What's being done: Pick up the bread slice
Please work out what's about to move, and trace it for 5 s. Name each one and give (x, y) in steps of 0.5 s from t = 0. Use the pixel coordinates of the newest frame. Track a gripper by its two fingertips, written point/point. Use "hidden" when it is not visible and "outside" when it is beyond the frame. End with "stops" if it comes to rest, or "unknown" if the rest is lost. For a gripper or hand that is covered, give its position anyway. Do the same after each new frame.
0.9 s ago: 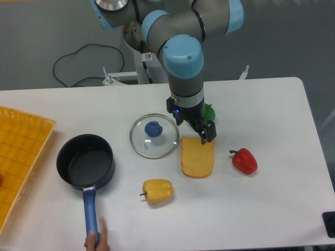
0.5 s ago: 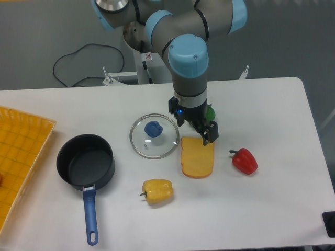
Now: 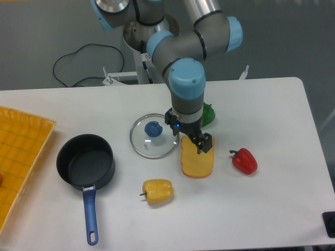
gripper: (199, 150)/(177, 134) (201, 165)/(181, 146) (204, 170)/(187, 150) (208, 169)/(196, 146) (208, 171)/(196, 148) (206, 170)/(195, 147) (205, 170)/(194, 147) (205, 171)/(194, 148) (205, 172)/(194, 150) (204, 172)/(195, 152) (203, 169)/(197, 156)

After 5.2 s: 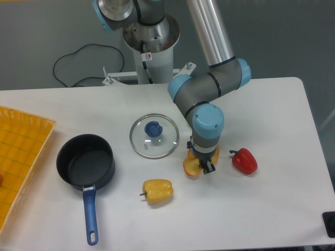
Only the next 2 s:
bread slice: (201, 161) (204, 158) (205, 153) (201, 136) (197, 126)
gripper: (202, 166)/(199, 160) (206, 166)/(204, 162) (206, 158)/(204, 153) (202, 141)/(199, 137) (194, 126)/(191, 122)

